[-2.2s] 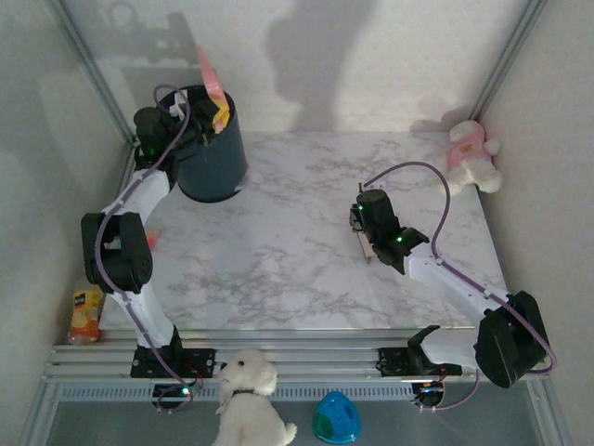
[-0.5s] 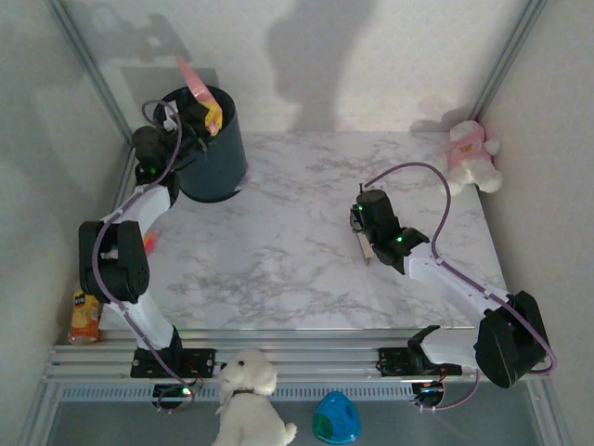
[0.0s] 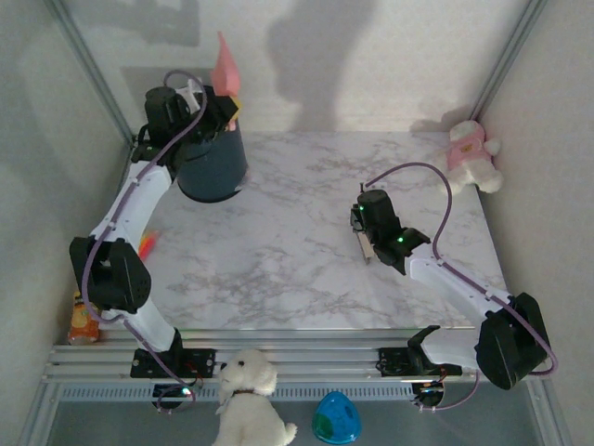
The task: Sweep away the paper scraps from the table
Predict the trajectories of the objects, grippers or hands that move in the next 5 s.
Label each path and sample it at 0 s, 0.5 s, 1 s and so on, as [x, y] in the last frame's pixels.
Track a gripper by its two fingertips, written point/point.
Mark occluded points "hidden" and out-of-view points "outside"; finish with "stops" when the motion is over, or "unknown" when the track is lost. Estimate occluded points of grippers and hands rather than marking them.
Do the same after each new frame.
pink dustpan: [226, 76] [255, 99] [304, 144] [310, 173] [316, 202] [320, 226] stops
wooden hand brush: [364, 229] [367, 228] [372, 230] [377, 231] [381, 233] [384, 234] [384, 234] [384, 234] [384, 234] [381, 229] [371, 218]
robot's left gripper: [238, 111]/[241, 106] [257, 134]/[263, 132] [287, 172]/[295, 174] [296, 205]/[302, 209] [297, 227]/[303, 232] [298, 239]/[303, 244] [298, 242]/[303, 247] [298, 243]/[303, 248] [295, 243]/[303, 251] [292, 238]/[301, 247] [277, 223]/[288, 231]
robot's right gripper: [361, 206]/[369, 206] [363, 205]/[371, 205] [370, 207]/[377, 207] [378, 207]/[386, 207] [382, 209]/[390, 210] [383, 211]/[391, 212] [383, 211]/[391, 212] [383, 211]/[391, 212] [384, 211]/[392, 212] [381, 206]/[389, 206] [361, 193]/[369, 191]

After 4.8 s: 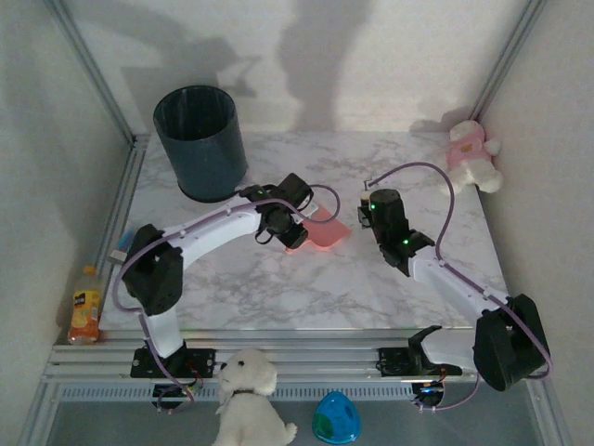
wooden hand brush: [377, 221] [362, 214] [353, 216] [345, 218] [337, 220] [330, 221] [326, 222] [326, 223] [330, 221] stops
robot's left gripper: [289, 230]/[298, 239] [260, 210]/[272, 216] [244, 210]/[257, 214] [240, 204]/[253, 208] [239, 204]/[253, 208] [238, 204]/[252, 208] [238, 206]/[251, 210] [238, 206]/[251, 210] [237, 206]/[251, 210] [237, 206]/[251, 210] [220, 197]/[235, 197]
robot's right gripper: [369, 199]/[377, 198] [349, 191]/[356, 188] [330, 200]/[336, 196] [322, 204]/[328, 200] [317, 209]/[323, 205] [308, 214]/[315, 209] [303, 221]/[314, 213] [298, 230]/[311, 218] [296, 236]/[310, 222] [296, 232]/[311, 218] [316, 217]/[334, 208]

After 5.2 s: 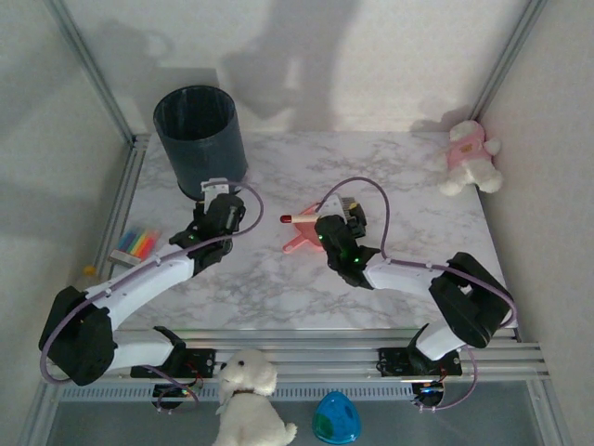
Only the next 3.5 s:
robot's left gripper: [207, 203]/[222, 202] [173, 215]/[188, 211] [152, 217]/[168, 210] [151, 219]/[172, 211] [159, 219]/[184, 212] [168, 217]/[192, 214] [162, 214]/[194, 209] [159, 213]/[191, 207]
robot's right gripper: [332, 212]/[352, 206] [374, 205]/[395, 204] [407, 212]/[429, 215] [413, 218]/[435, 223] [409, 217]/[431, 222] [402, 215]/[424, 219] [393, 217]/[419, 221] [391, 216]/[422, 219]

